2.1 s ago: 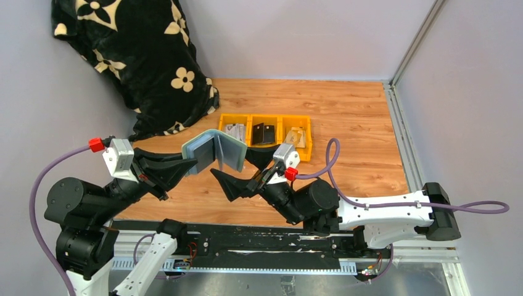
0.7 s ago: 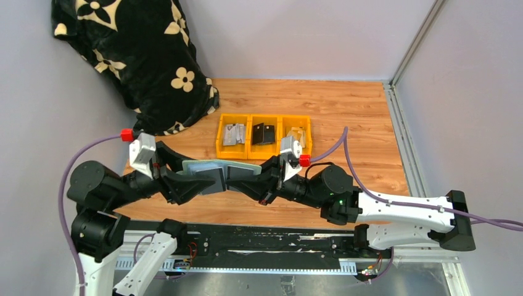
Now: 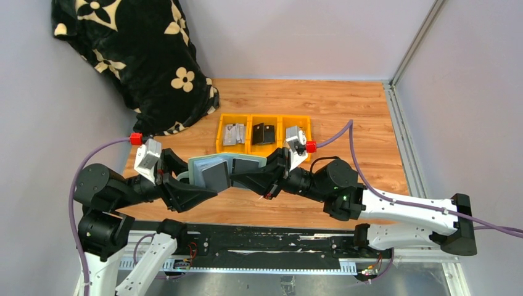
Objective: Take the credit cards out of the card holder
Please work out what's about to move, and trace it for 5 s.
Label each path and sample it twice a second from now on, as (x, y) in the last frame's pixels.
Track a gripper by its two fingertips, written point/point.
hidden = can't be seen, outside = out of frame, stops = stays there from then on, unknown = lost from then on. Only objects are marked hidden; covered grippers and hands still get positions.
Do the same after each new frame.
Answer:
pale green card holder: (226, 172) (228, 171) (222, 154) (220, 155) (223, 159) (225, 164) (228, 169) (231, 170) (230, 166) (228, 165) (220, 153)
black credit card: (215, 177) (213, 176) (211, 156) (212, 160) (214, 162) (216, 166) (221, 172) (229, 173) (231, 169) (238, 165) (269, 139)
black credit card: (245, 172) (246, 172) (236, 154) (235, 151) (239, 156) (241, 161) (246, 166) (251, 168) (248, 164) (247, 163) (236, 152)
robot's left gripper: (215, 176)/(217, 191) (217, 177)/(218, 180) (213, 157)/(215, 159) (216, 163)/(217, 165) (220, 165)/(221, 167) (225, 170)/(225, 175) (226, 176)/(226, 180) (227, 176)/(227, 179) (226, 174)/(225, 177) (223, 174)/(224, 176) (213, 156)/(215, 158)
robot's right gripper: (231, 175)/(231, 175) (233, 174)/(234, 170) (269, 153)/(274, 141) (225, 167)/(228, 161) (225, 166)/(225, 162) (225, 168)/(225, 168) (231, 173)/(231, 173) (237, 174)/(237, 174) (238, 176)/(236, 172) (240, 172)/(240, 172) (274, 137)/(274, 137)

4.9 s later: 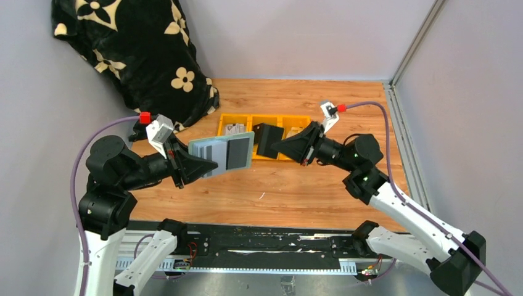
pale green card holder: (221, 154) (211, 147) (211, 151) (215, 148) (216, 136) (218, 142) (219, 153) (224, 181) (226, 188) (224, 181) (224, 182)
black credit card: (270, 141) (263, 133) (260, 133) stops
black credit card: (238, 153) (222, 145) (223, 150) (229, 146) (234, 133) (235, 140) (233, 149) (231, 174) (230, 180) (227, 173) (225, 173)
robot's left gripper: (216, 161)/(218, 163) (207, 153)/(209, 155) (206, 157)/(208, 159) (210, 155)/(212, 157) (213, 143)/(214, 145) (215, 148)/(216, 150) (210, 152)/(217, 162) (213, 166)/(217, 182) (224, 185)/(225, 189) (224, 175)/(224, 175) (223, 173)/(223, 173)
robot's right gripper: (271, 144)/(271, 144) (264, 134)/(264, 134) (261, 133)/(262, 133) (256, 114)/(270, 114) (250, 160)/(250, 147) (236, 157)/(233, 146) (234, 153)/(234, 153) (239, 182)/(239, 182) (229, 190)/(229, 190) (232, 195)/(232, 184) (234, 178)/(232, 173)

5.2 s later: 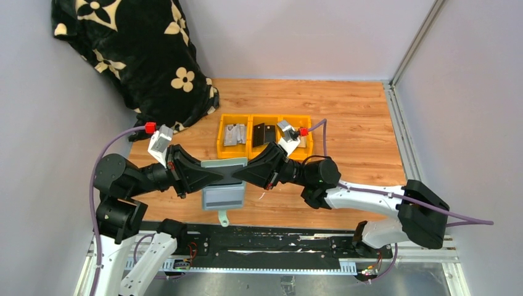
pale green card holder: (224, 184) (229, 184) (234, 199) (232, 192) (236, 186) (237, 193) (236, 191) (234, 178) (233, 174) stops
black credit card: (225, 175) (222, 177) (221, 198) (223, 191) (224, 182) (224, 193) (225, 194) (226, 182) stops
robot's left gripper: (223, 174)/(223, 174) (228, 188)/(227, 195) (228, 197)/(227, 201) (227, 193)/(227, 193) (228, 180)/(228, 180) (229, 195)/(228, 199) (229, 198)/(229, 198) (230, 178)/(230, 178) (230, 175)/(230, 175) (229, 177)/(229, 177) (230, 179)/(230, 180)
robot's right gripper: (232, 174)/(232, 174) (223, 175)/(223, 175) (223, 195)/(223, 195) (228, 204)/(226, 191) (234, 187)/(234, 186) (232, 194)/(232, 192) (234, 195)/(233, 184) (247, 169)/(249, 159) (235, 179)/(235, 173) (233, 175)/(233, 175) (237, 178)/(237, 178)

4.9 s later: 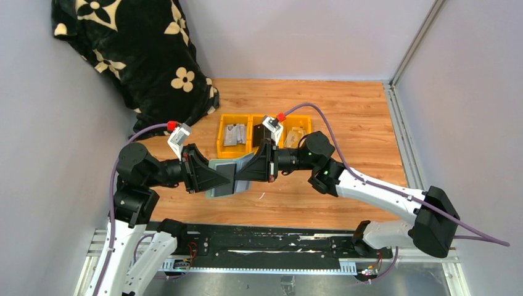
black credit card: (225, 179) (226, 181) (226, 178) (221, 177) (218, 176) (222, 178) (230, 178) (235, 176) (250, 156) (261, 133) (258, 136)
robot's left gripper: (230, 178)/(230, 180) (231, 180)/(231, 180) (231, 177)/(231, 177) (229, 177)/(229, 178) (228, 171)/(229, 174) (230, 175)/(230, 178) (230, 175)/(230, 175) (230, 172)/(230, 172) (226, 169)/(226, 169) (224, 178)/(224, 178) (233, 180)/(233, 180)
robot's right gripper: (235, 177)/(235, 177) (242, 180)/(242, 180) (237, 179)/(237, 176) (232, 180)/(231, 178) (227, 177)/(227, 177) (232, 179)/(232, 179) (241, 179)/(241, 179) (233, 176)/(233, 176) (259, 161)/(259, 161) (261, 133)/(261, 133) (260, 131)/(265, 130)

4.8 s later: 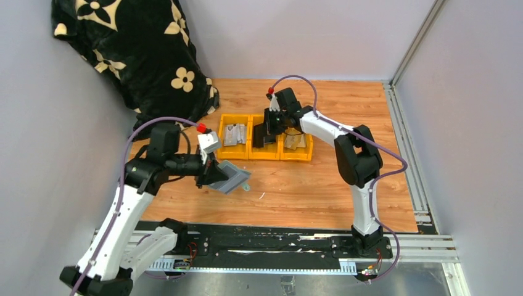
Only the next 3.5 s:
robot's left gripper: (229, 177)/(229, 177) (234, 175)/(234, 175) (231, 159)/(232, 172) (233, 180)/(233, 192) (199, 133)/(216, 147) (185, 142)/(205, 145) (185, 146)/(206, 150) (180, 137)/(202, 139)
robot's right gripper: (260, 135)/(260, 135) (266, 121)/(275, 120) (284, 143)/(294, 141) (293, 146)/(303, 145) (334, 147)/(356, 151) (368, 157)/(388, 167) (354, 153)/(375, 158) (349, 147)/(371, 150)

